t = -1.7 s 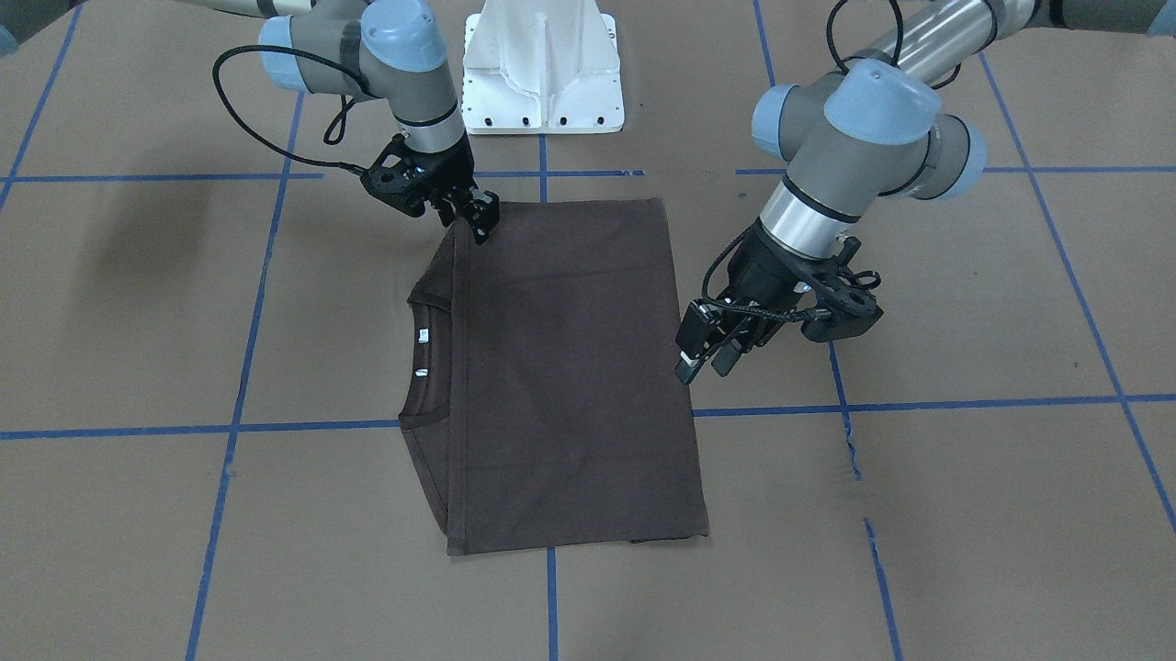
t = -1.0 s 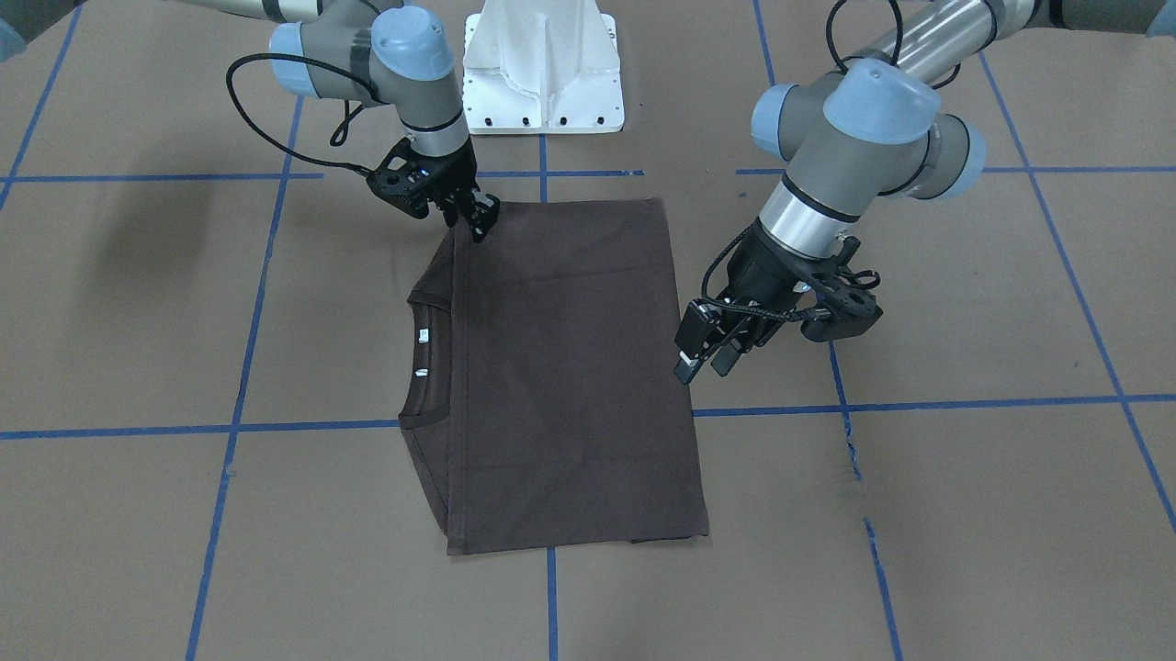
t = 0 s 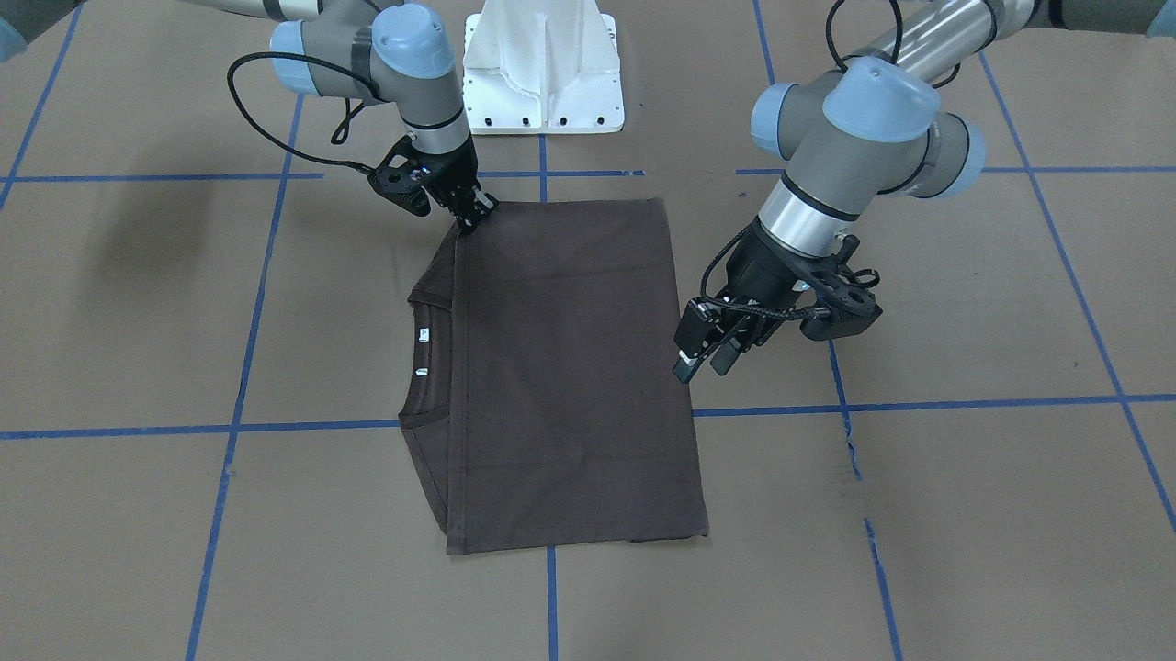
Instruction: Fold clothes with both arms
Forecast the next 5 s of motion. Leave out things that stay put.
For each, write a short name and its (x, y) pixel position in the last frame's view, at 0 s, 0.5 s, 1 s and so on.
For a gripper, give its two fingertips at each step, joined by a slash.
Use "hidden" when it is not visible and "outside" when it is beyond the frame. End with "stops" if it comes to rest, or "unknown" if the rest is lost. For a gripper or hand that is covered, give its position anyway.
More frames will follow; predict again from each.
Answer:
robot's left gripper: (716, 369)/(681, 375) (716, 365)/(681, 371) (717, 365)/(682, 372) (718, 365)/(683, 372) (718, 365)/(683, 372) (712, 354)/(678, 362) (687, 301)/(657, 308) (660, 213)/(631, 223) (664, 191)/(637, 202) (659, 188)/(633, 199) (650, 186)/(628, 195)
robot's right gripper: (470, 229)/(469, 228) (470, 228)/(468, 227) (484, 237)/(448, 218) (482, 239)/(450, 222) (474, 236)/(461, 228) (472, 228)/(469, 227) (472, 211)/(469, 210) (466, 202)/(463, 200) stops

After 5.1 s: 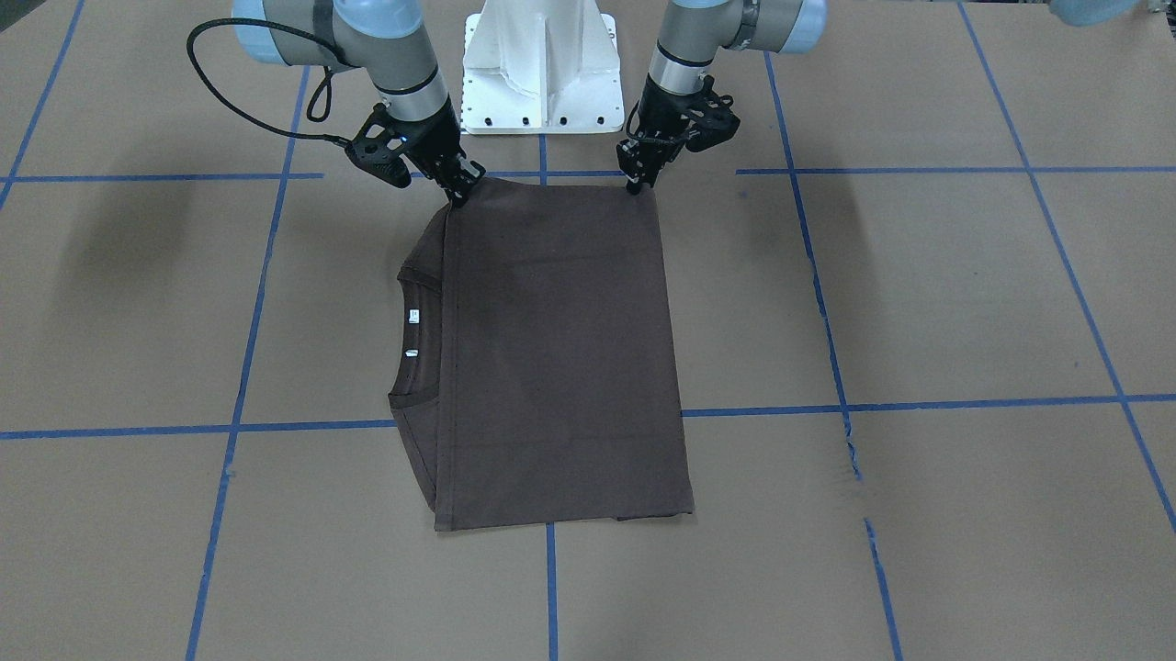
dark brown T-shirt: (548, 356) (542, 327) (537, 298) (534, 286) (538, 326) (539, 345) (540, 364) (540, 371) stops
robot's left gripper: (648, 187)/(629, 195) (636, 182)/(635, 182) (632, 115)/(631, 115) (632, 125)/(631, 125) (653, 223)/(652, 223) (708, 412)/(702, 414) (761, 427)/(717, 440) (727, 383)/(697, 388) (635, 363)/(635, 363) (602, 410)/(602, 410) (659, 516)/(659, 516)
robot's right gripper: (461, 204)/(459, 203) (462, 202)/(459, 201) (448, 148)/(445, 147) (440, 168)/(437, 167) (450, 266)/(447, 265) (459, 423)/(449, 417) (431, 509)/(374, 474) (408, 476)/(353, 445) (360, 441)/(309, 414) (346, 434)/(293, 406) (336, 428)/(284, 400)

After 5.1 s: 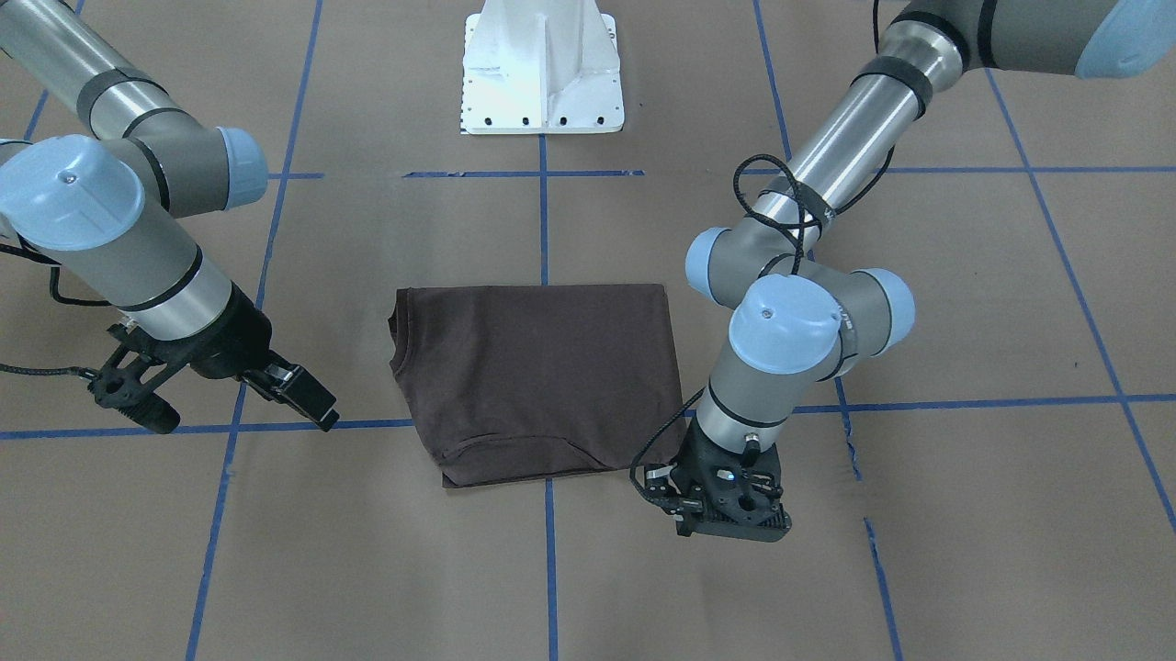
robot's left gripper: (678, 526)/(677, 526) (843, 473)/(842, 473) (1118, 403)/(1118, 403) outside outside outside outside outside outside outside outside
robot's right gripper: (331, 424)/(279, 397) (227, 410)/(168, 391) outside outside outside outside outside outside outside outside outside

